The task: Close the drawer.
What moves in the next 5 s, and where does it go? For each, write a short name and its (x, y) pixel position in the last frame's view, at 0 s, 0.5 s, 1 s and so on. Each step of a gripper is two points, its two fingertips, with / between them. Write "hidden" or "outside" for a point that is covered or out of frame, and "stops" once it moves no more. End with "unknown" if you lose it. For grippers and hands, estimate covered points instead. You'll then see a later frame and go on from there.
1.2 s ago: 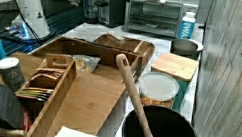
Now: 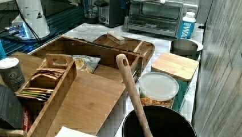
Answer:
wooden drawer with black handle: (90, 61) (90, 61) (90, 61) (90, 61) (90, 61) (89, 62) (84, 66) (75, 74) (66, 83) (62, 86) (62, 86)
black robot gripper: outside (120, 33)/(123, 33) (120, 39)/(123, 39) (118, 45)/(121, 46) (108, 49)/(111, 50) (105, 50)/(108, 51) (102, 54)/(105, 55) (99, 63)/(102, 63) (92, 71)/(96, 72) (88, 74)/(91, 75) (88, 74)/(91, 75)

